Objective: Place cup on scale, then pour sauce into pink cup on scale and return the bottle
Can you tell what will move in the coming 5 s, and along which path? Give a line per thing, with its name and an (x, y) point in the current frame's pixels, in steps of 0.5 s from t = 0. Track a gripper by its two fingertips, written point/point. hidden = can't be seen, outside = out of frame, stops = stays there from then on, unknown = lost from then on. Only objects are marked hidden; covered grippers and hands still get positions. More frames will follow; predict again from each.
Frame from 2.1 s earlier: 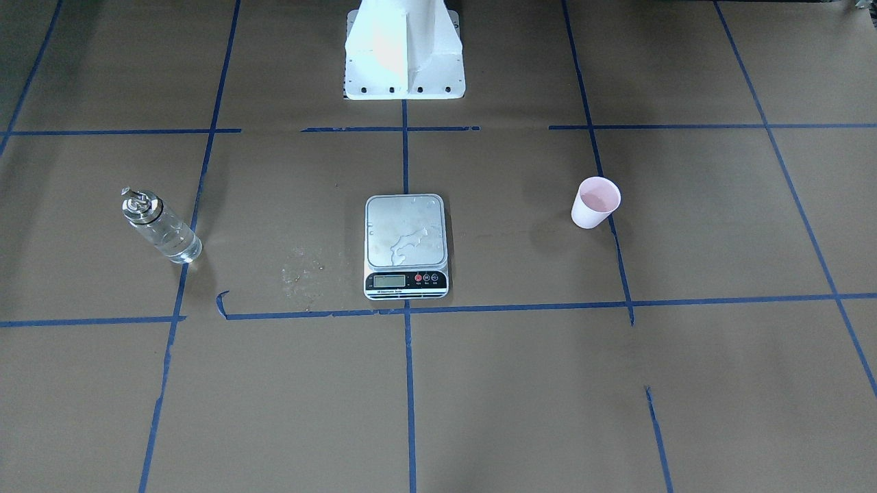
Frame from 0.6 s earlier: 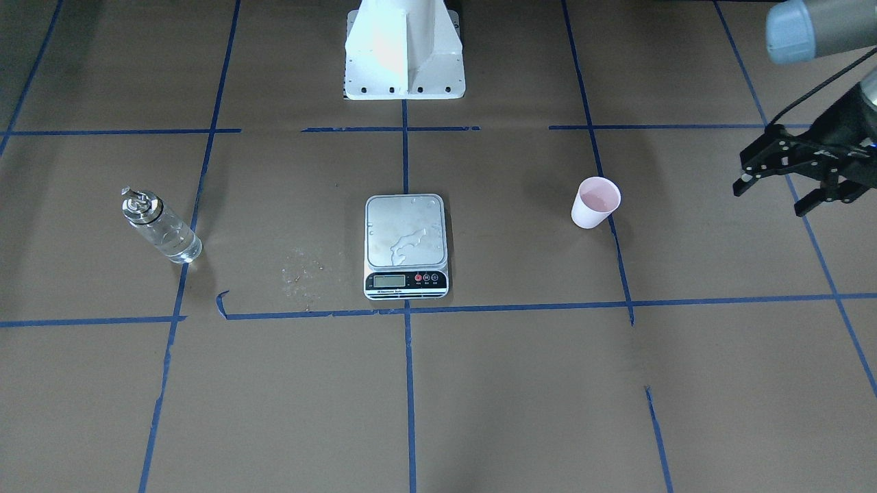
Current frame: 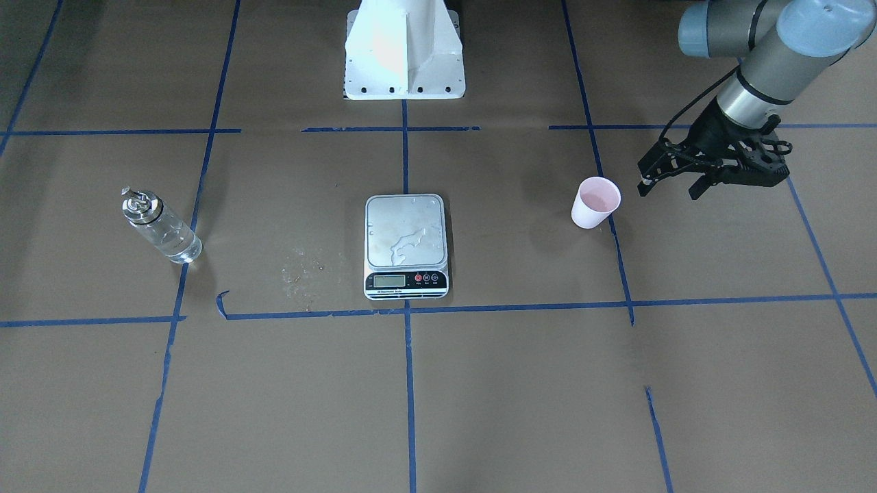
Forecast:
pink cup: (595, 203) (594, 203) (593, 204) (592, 204) (580, 201) (507, 201) (435, 204) (413, 208) (410, 214) stops
robot's left gripper: (689, 197)/(642, 193) (656, 198)/(613, 199) (642, 199)/(602, 199) (620, 209)/(602, 208) (603, 203)/(601, 203) (539, 197)/(537, 198) (450, 199)/(448, 199) (432, 208)/(431, 209) (431, 215)/(429, 215) (437, 214)/(418, 217) (464, 192)/(412, 195)

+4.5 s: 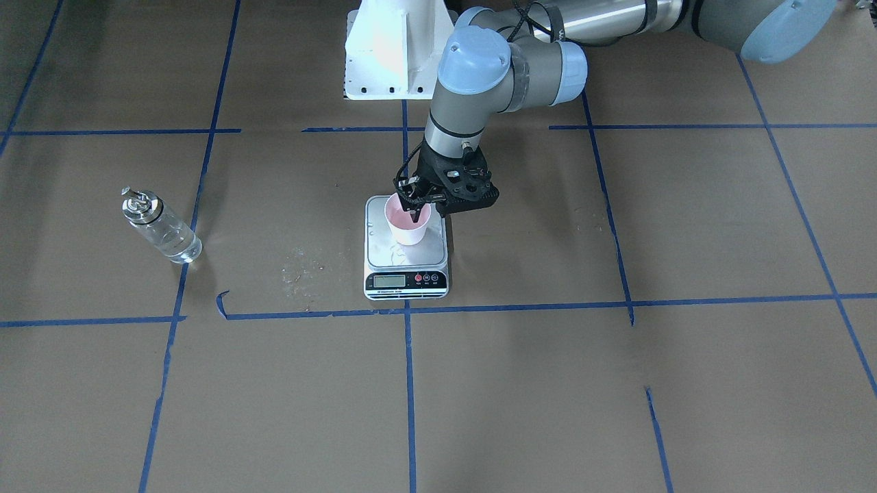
robot's left gripper: (437, 214)/(418, 217) (464, 192)/(412, 195) (561, 189)/(501, 189) (719, 209)/(650, 204) (796, 218)/(723, 209) stops
robot's right gripper: outside outside outside (97, 116)/(40, 121) (163, 156)/(108, 156) (180, 195)/(129, 196) (186, 218)/(134, 218) (198, 227)/(147, 227) (197, 231)/(145, 230) (189, 238)/(136, 237) (181, 250)/(141, 251)

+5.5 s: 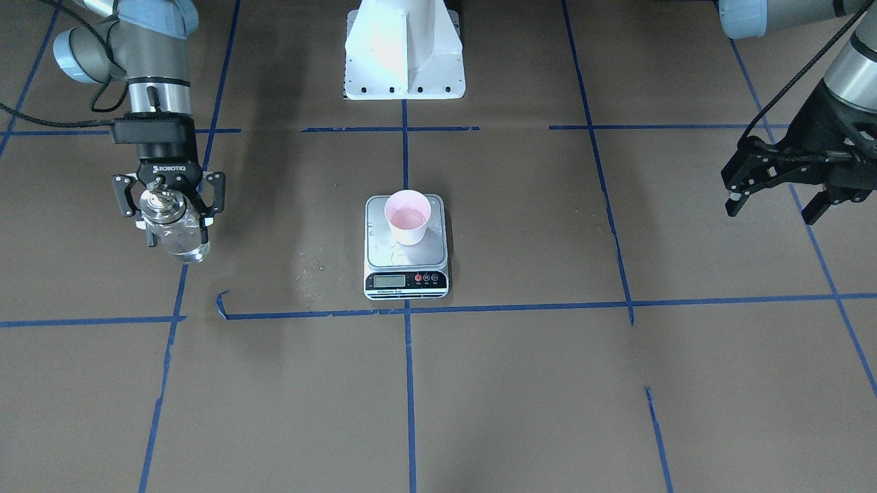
clear bottle with metal spout: (174, 225) (221, 213) (267, 201) (275, 201) (283, 202) (295, 206) (301, 208) (305, 210) (309, 211) (310, 211) (301, 209)
robot's left gripper: (803, 220)/(731, 212) (838, 233)/(763, 221) outside/(812, 228) outside outside outside outside outside outside outside outside
robot's right gripper: (201, 244)/(155, 247) (272, 223)/(227, 222) (279, 225)/(247, 214) (276, 224)/(256, 210) (286, 227)/(276, 212) (291, 229)/(289, 214) (292, 229)/(298, 214) (296, 226)/(303, 211) (307, 230)/(305, 217) (319, 234)/(304, 224) (318, 229)/(284, 222)

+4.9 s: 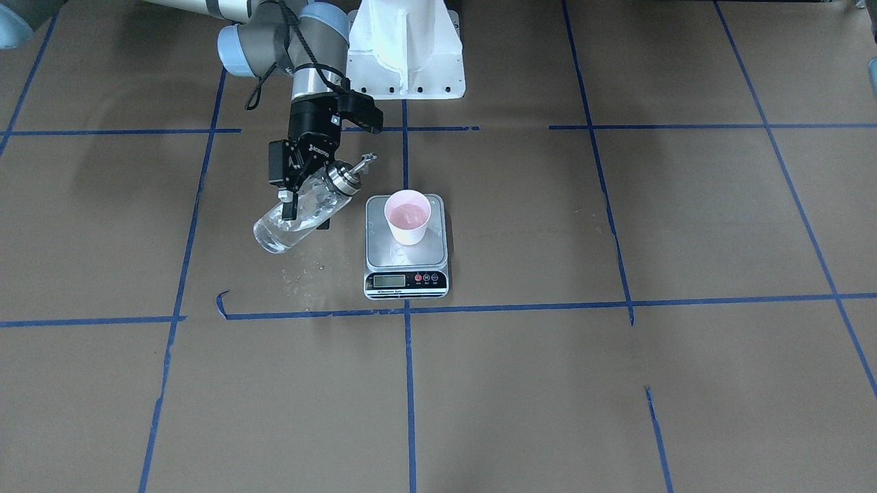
clear bottle with metal spout: (308, 208) (259, 216) (210, 223) (172, 227) (150, 226) (163, 228) (175, 230) stops
robot's right gripper: (320, 229)/(289, 222) (279, 238)/(234, 236) (223, 249)/(179, 245) (185, 249)/(146, 242) (172, 249)/(135, 240) (187, 252)/(151, 243) (193, 252)/(157, 243) (191, 255)/(156, 246) (190, 255)/(155, 246) (195, 253)/(148, 241) (207, 241)/(158, 230)

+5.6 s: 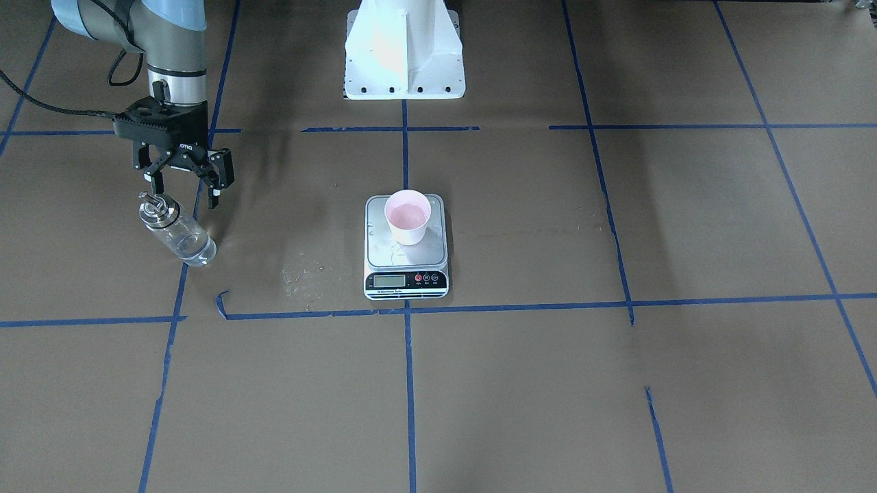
robot's right gripper: (211, 206)/(161, 195) (201, 162)/(146, 153) (152, 108)/(91, 108) outside outside outside outside outside stops

